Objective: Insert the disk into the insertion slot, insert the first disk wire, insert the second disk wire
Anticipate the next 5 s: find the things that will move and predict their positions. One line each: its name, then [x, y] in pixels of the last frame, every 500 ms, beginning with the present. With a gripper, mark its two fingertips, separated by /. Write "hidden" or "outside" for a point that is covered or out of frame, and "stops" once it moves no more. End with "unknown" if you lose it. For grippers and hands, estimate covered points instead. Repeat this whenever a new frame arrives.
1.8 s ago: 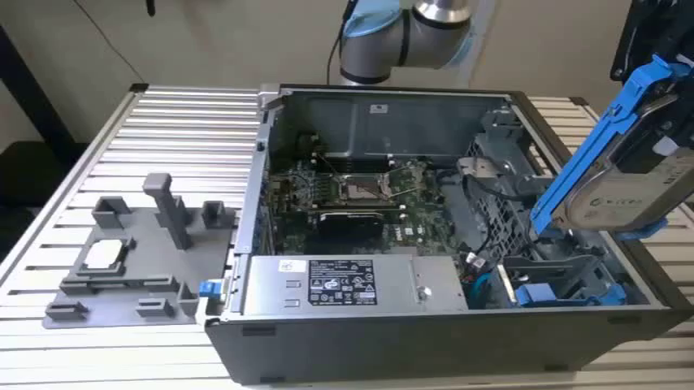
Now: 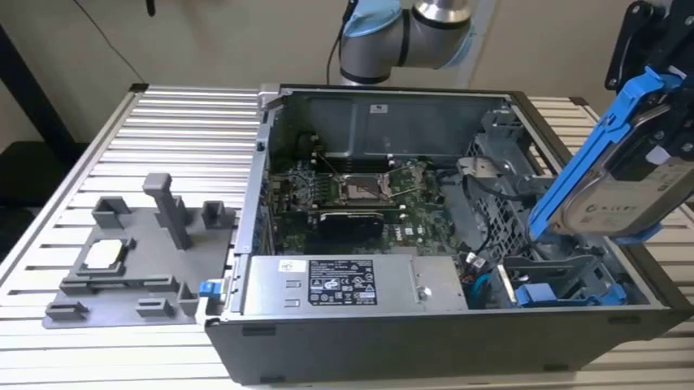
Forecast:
hard disk in blue caddy: [639, 169] [636, 173] [634, 176] [632, 180] [630, 184] [627, 188] [622, 194] [618, 199] [615, 203] [611, 207] [607, 211]
gripper: [602, 165]/[618, 185] [600, 168]/[616, 188] [598, 172]/[614, 192] [597, 176]/[613, 196] [595, 180]/[611, 200] [593, 185]/[608, 204] [590, 189]/[605, 209] [587, 193]/[601, 213] [583, 197]/[597, 217] [580, 202]/[593, 222] [577, 206]/[590, 226]

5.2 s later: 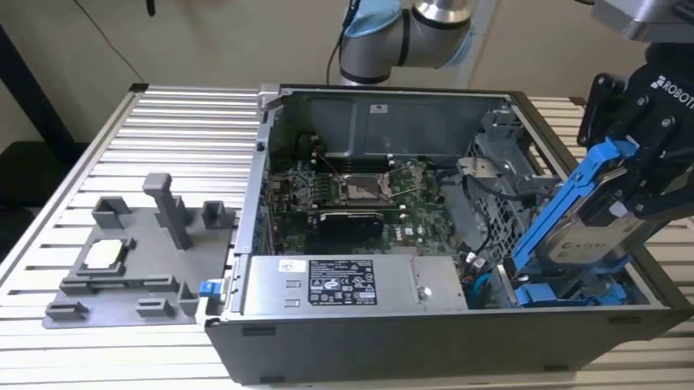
hard disk in blue caddy: [605, 212] [605, 212] [605, 212] [603, 214] [600, 218] [596, 222] [594, 225] [592, 227] [590, 230] [587, 233] [584, 238]
gripper: [576, 207]/[589, 227] [575, 208]/[589, 227] [575, 208]/[589, 227] [574, 210]/[587, 229] [572, 213]/[584, 233] [569, 217]/[581, 236] [567, 219]/[580, 238] [566, 221]/[578, 240] [565, 222]/[577, 242] [562, 226]/[574, 245] [558, 230]/[570, 249]

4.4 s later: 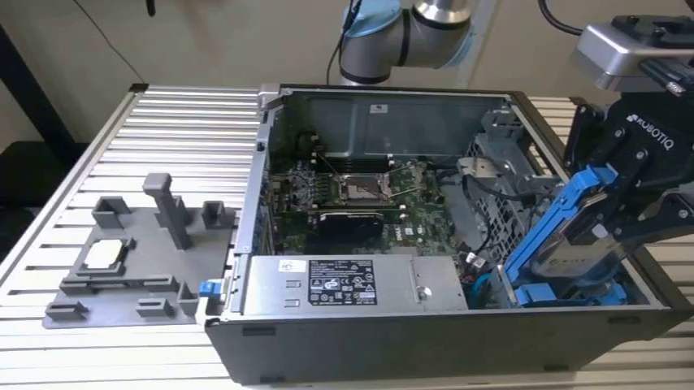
hard disk in blue caddy: [588, 232] [584, 237] [581, 242] [578, 246] [576, 250] [574, 253] stops
gripper: [562, 225]/[574, 244] [559, 229]/[571, 248] [556, 233]/[567, 253] [553, 237]/[564, 256] [551, 240]/[562, 259] [550, 240]/[562, 259] [550, 240]/[562, 260] [548, 233]/[567, 264] [548, 232]/[567, 263] [550, 237]/[561, 255] [549, 235]/[560, 253]

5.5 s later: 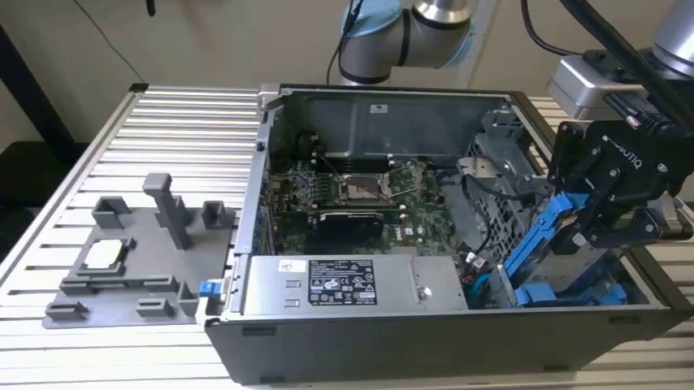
hard disk in blue caddy: [569, 252] [556, 280] [553, 286] stops
gripper: [548, 233]/[559, 251] [547, 231]/[560, 253] [547, 229]/[562, 253] [547, 229]/[562, 253] [548, 229]/[563, 253] [555, 229]/[570, 253] [563, 227]/[578, 251] [568, 223]/[583, 246] [569, 216]/[585, 239] [574, 211]/[589, 233] [580, 208]/[596, 229]

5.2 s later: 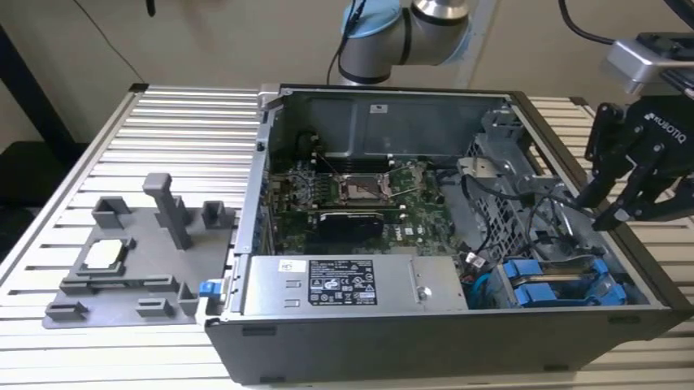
gripper: [583, 207]/[598, 229] [590, 206]/[606, 227] [597, 206]/[613, 227] [602, 206]/[618, 227] [602, 206]/[618, 227] [602, 206]/[619, 227] [600, 207]/[619, 228] [598, 209]/[618, 230] stops

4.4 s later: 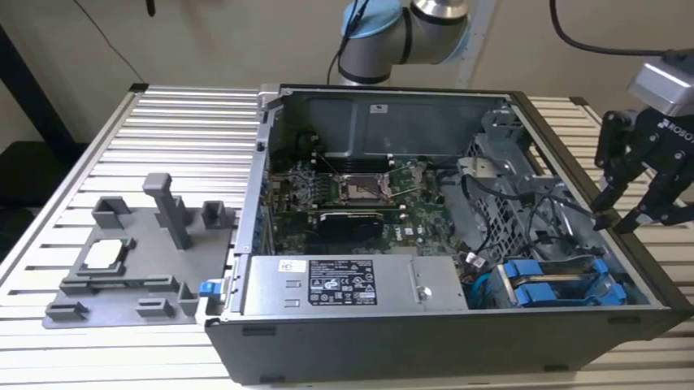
gripper: [595, 211]/[616, 231] [595, 212]/[616, 232] [595, 213]/[614, 232] [596, 216]/[610, 230] [596, 217]/[610, 230] [596, 217]/[610, 231] [600, 221]/[606, 227] [600, 221]/[606, 227] [598, 222]/[604, 228] [595, 227]/[601, 233] [594, 233]/[601, 240]

